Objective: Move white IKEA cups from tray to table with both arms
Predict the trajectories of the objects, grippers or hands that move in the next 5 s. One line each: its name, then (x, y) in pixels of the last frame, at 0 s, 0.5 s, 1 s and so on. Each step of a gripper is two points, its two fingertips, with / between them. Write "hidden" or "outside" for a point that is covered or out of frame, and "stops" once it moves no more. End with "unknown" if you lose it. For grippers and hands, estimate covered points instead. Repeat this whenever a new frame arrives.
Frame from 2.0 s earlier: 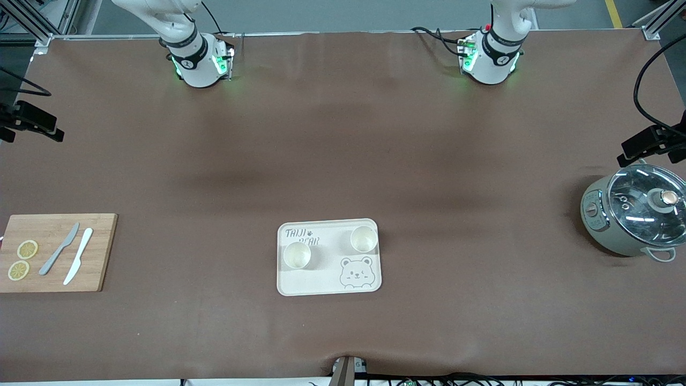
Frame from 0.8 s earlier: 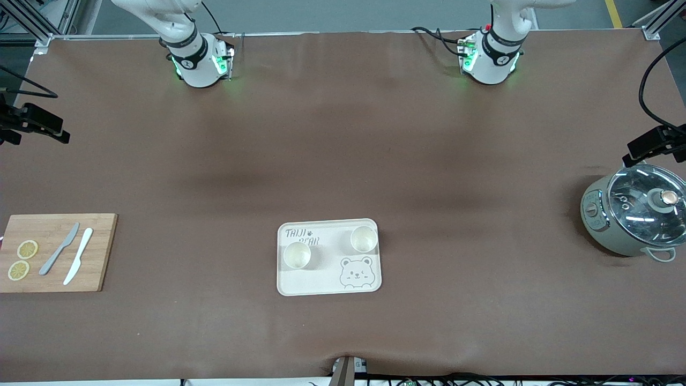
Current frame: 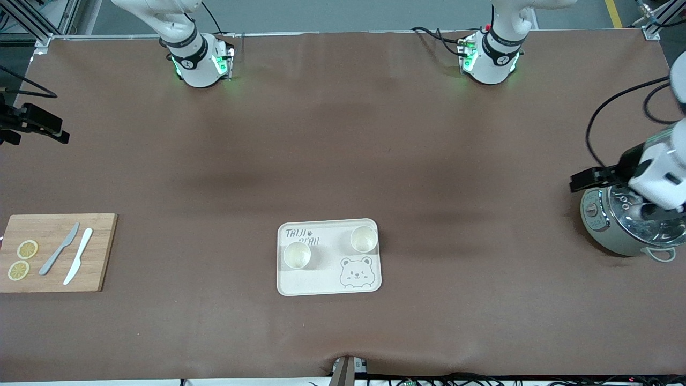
white cup: (363, 238) (363, 238) (363, 238) (363, 238) (363, 238) (363, 238) (363, 238) (363, 238) (363, 239) (365, 242) (376, 249)
robot's left gripper: (575, 188)/(617, 184) (535, 203)/(572, 200) (496, 222)/(530, 216) (446, 236)/(478, 227) (410, 242)/(438, 229) (379, 245)/(405, 230) (366, 244)/(391, 229) (362, 242)/(386, 226) (366, 241)/(378, 233) (372, 239)/(372, 239) (382, 245)/(383, 244)
robot's right gripper: (22, 141)/(67, 140) (25, 147)/(72, 144) (93, 165)/(135, 166) (175, 211)/(211, 217) (228, 235)/(261, 241) (250, 247)/(281, 252) (266, 251)/(295, 255) (270, 256)/(298, 260) (278, 259)/(296, 261) (287, 260)/(288, 260) (286, 261)/(287, 261)

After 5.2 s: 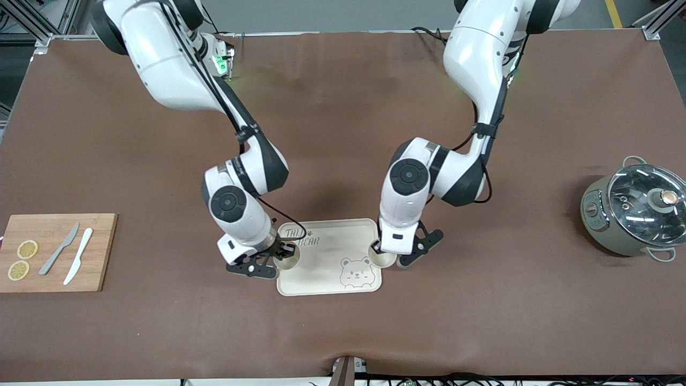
white cup: (286, 254) (203, 242) (158, 247) (144, 259) (158, 270) (165, 274) stops
white cup: (382, 252) (419, 264) (461, 272) (502, 279) (527, 284) stops
robot's left gripper: (391, 249)/(391, 248) (426, 261)/(427, 260) (473, 269)/(473, 269) (514, 275)/(515, 275) (539, 283)/(540, 282) (532, 282)/(533, 282) (528, 284)/(546, 279) (530, 291)/(560, 282) (547, 281)/(580, 274) (561, 257)/(598, 253) (581, 215)/(622, 211)
robot's right gripper: (278, 256)/(279, 256) (193, 241)/(195, 241) (126, 247)/(128, 247) (135, 267)/(136, 266) (151, 276)/(152, 276) (159, 280)/(160, 280) (157, 282)/(163, 279) (144, 286)/(170, 277) (132, 282)/(161, 271) (86, 254)/(121, 243) (33, 172)/(76, 166)

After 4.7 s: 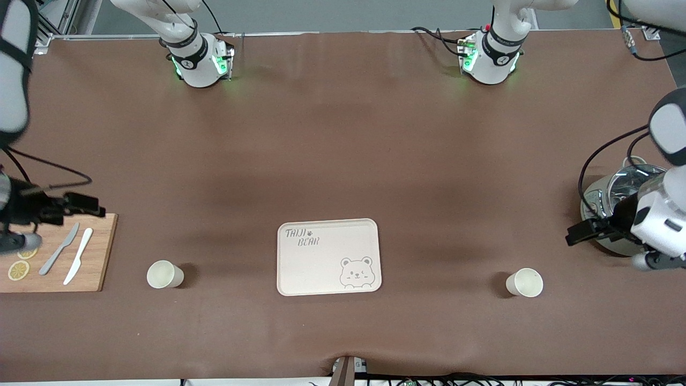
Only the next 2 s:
robot's left gripper: (569, 243)/(608, 239) (587, 196)/(630, 193) (592, 159)/(635, 157) (593, 147)/(636, 145) (602, 148)/(647, 145)
robot's right gripper: (66, 223)/(105, 215) (11, 143)/(57, 140) (26, 140)/(70, 140) stops

